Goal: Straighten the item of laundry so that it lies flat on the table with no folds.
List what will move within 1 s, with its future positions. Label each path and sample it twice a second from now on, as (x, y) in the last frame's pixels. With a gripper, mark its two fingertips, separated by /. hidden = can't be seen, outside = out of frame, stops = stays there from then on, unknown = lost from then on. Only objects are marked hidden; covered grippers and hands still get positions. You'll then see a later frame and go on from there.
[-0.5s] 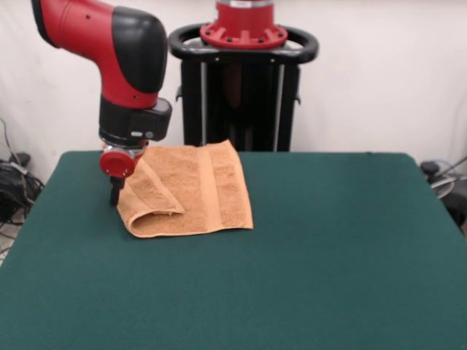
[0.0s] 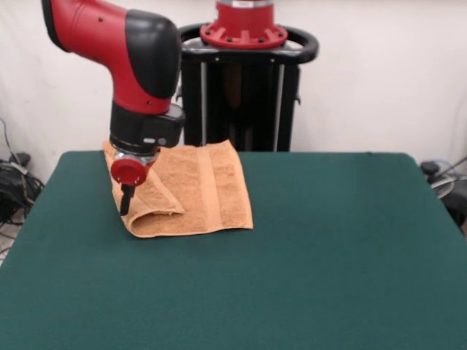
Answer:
gripper: (124, 211)/(127, 198) (138, 211)/(141, 197) (124, 179)/(128, 165)

